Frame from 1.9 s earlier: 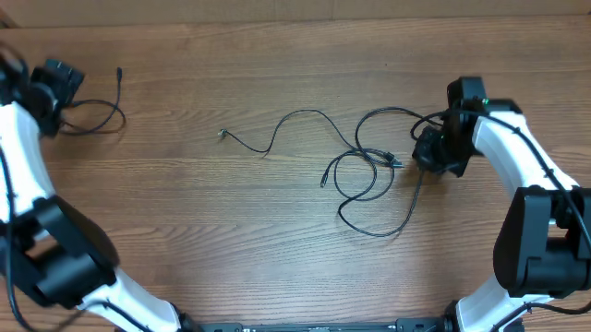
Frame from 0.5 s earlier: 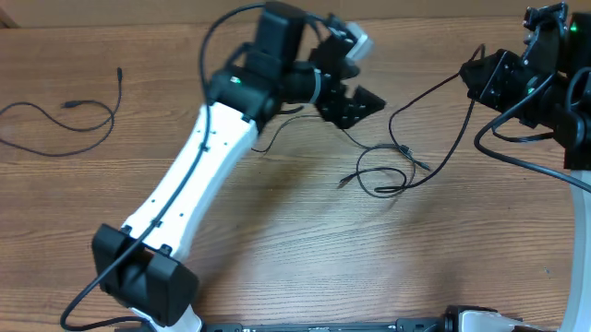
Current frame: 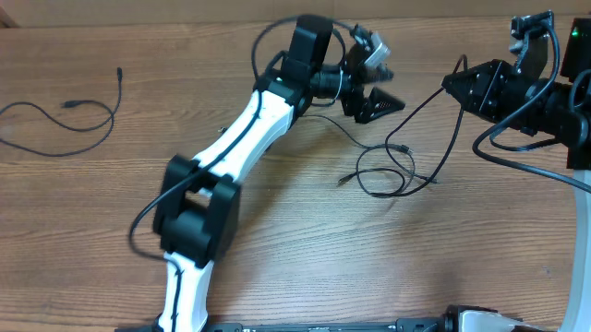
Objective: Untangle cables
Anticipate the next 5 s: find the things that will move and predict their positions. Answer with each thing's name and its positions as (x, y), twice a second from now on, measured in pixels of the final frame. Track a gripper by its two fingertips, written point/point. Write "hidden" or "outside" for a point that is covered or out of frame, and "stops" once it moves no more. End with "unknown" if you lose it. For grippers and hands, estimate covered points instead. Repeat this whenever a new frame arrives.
thick black cable with silver plugs: (422, 138) (420, 138) (420, 122) (418, 122) (416, 123) (414, 124) (413, 125) (412, 128) (408, 128) (401, 124) (389, 113)
robot's left gripper: (394, 81)/(403, 108) (409, 127)/(400, 146) (414, 135)/(406, 151) (423, 145)/(415, 160) (395, 118)/(391, 131) (415, 132)/(412, 144) (392, 113)/(388, 125) (447, 159)/(442, 169) (403, 107)/(403, 107) (402, 107)/(402, 107) (368, 103)/(368, 103)
robot's right gripper: (446, 83)/(446, 83) (443, 79)/(443, 79) (445, 45)/(445, 45) (444, 36)/(444, 36) (445, 72)/(445, 72) (429, 53)/(429, 53) (434, 57)/(434, 57) (440, 59)/(440, 59) (449, 64)/(449, 64) (433, 69)/(451, 80) (419, 91)/(454, 110)

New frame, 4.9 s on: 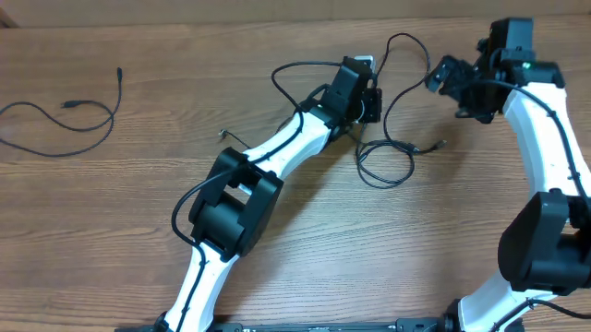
thick black cable with silver plugs: (393, 113) (373, 113) (360, 118) (341, 118) (322, 116) (306, 123) (300, 136) (298, 140) (298, 136) (298, 135) (303, 137)
thin black USB cable: (336, 148) (334, 146) (334, 145) (337, 145) (317, 136) (303, 140) (301, 143) stops
robot's left gripper: (375, 100)/(375, 100) (348, 90)/(348, 90) (349, 87)/(349, 87) (320, 84)/(321, 84) (312, 81)/(312, 81) (304, 91)/(305, 91) (289, 110)/(294, 110) (287, 119)/(311, 110) (281, 124)/(306, 95) (289, 119)/(313, 88) (310, 104)/(311, 103)
robot's right gripper: (427, 83)/(463, 105) (380, 98)/(410, 103) (362, 122)/(371, 122) (359, 126)/(359, 126) (333, 95)/(333, 95) (303, 105)/(303, 105) (309, 103)/(309, 103) (312, 104)/(312, 104) (315, 105)/(315, 105) (315, 105)/(315, 105) (315, 112)/(315, 112)

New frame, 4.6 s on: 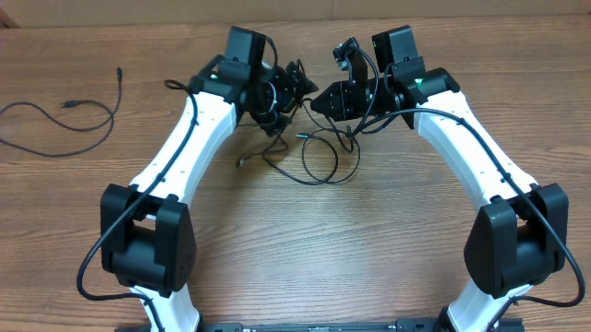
thick black cable with silver plugs: (298, 136) (304, 138) (310, 140) (313, 143) (315, 148) (315, 136) (303, 92) (263, 61) (258, 54) (285, 51) (303, 84)
thin black USB cable: (302, 143) (305, 146) (308, 150) (311, 153) (316, 157) (313, 155) (304, 145) (289, 139) (279, 141) (275, 147) (274, 149)
robot's left gripper: (294, 119)/(318, 89) (311, 101)/(311, 101) (309, 98)/(313, 93) (297, 139)/(316, 130) (295, 163)/(309, 160) (301, 152)/(302, 152) (298, 42)/(298, 42) outside (296, 11)/(296, 11) outside (308, 9)/(308, 9)
robot's right gripper: (315, 106)/(315, 106) (316, 113)/(316, 113) (320, 113)/(325, 113) (341, 122)/(374, 125) (367, 121)/(401, 128) (367, 121)/(401, 128) (368, 120)/(404, 127) stops

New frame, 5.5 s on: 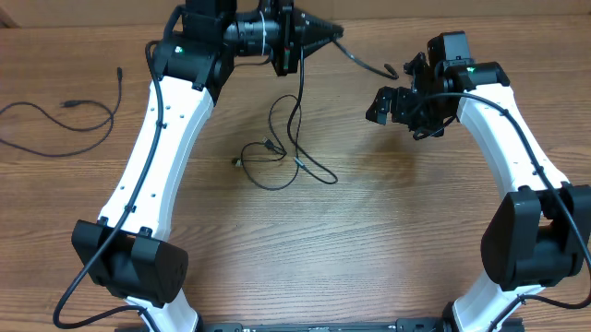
thick black cable with silver plugs: (319, 107) (284, 53) (197, 51) (190, 66) (184, 81) (179, 90) stops
robot's left gripper: (339, 26)/(340, 26) outside outside (197, 69)/(197, 69) (169, 87)/(206, 72) (135, 42)/(181, 24) (111, 95)/(121, 84) (116, 121)/(116, 121) (114, 120)/(114, 120) (93, 124)/(93, 124) (81, 62)/(81, 62)
robot's right gripper: (370, 116)/(408, 125) (370, 116)/(408, 125) (370, 113)/(407, 122) (369, 112)/(407, 121) (369, 108)/(407, 118) stops

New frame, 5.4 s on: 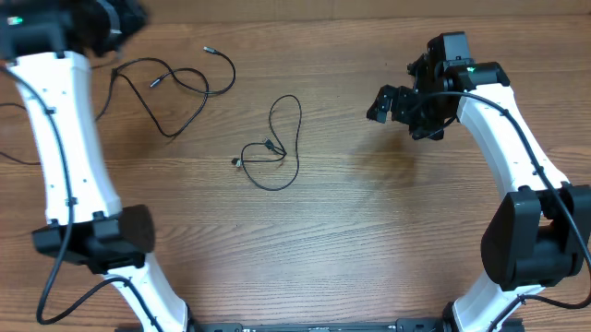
thin black USB cable: (274, 149) (274, 149) (274, 149) (272, 148) (274, 127) (274, 105) hidden (81, 233) (74, 235) (76, 238) (81, 238)
robot's left gripper: (145, 29)/(163, 14) (245, 99)/(291, 87) (274, 146)/(309, 124) (287, 145)/(288, 144) (283, 126)/(283, 126) (251, 79)/(251, 79) (120, 135)/(121, 135) (46, 214)/(46, 213) outside (23, 246)/(20, 240) (76, 242)/(51, 203)
robot's right gripper: (371, 117)/(409, 130) (388, 125)/(428, 138) (390, 124)/(430, 137) stops

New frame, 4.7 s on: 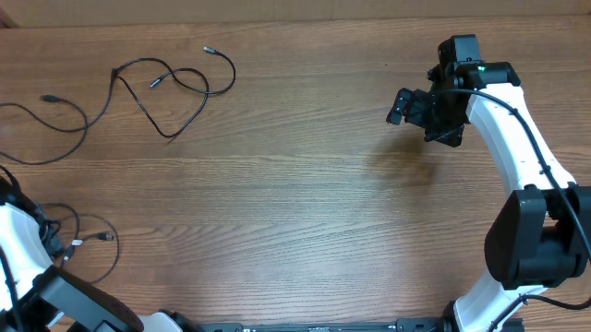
thin black USB cable: (81, 240) (81, 236) (100, 188) (99, 189) (106, 189) (129, 190) (152, 191) (156, 200) (143, 204) stops
robot's left gripper: (49, 260)/(31, 230) (83, 211)/(60, 171) (120, 188)/(119, 144) (101, 229)/(88, 186) (114, 198)/(107, 154) (145, 181)/(162, 145) (162, 213)/(190, 180) (189, 232)/(196, 186) (125, 214)/(147, 174) (131, 209)/(161, 175) (154, 172)/(154, 172)

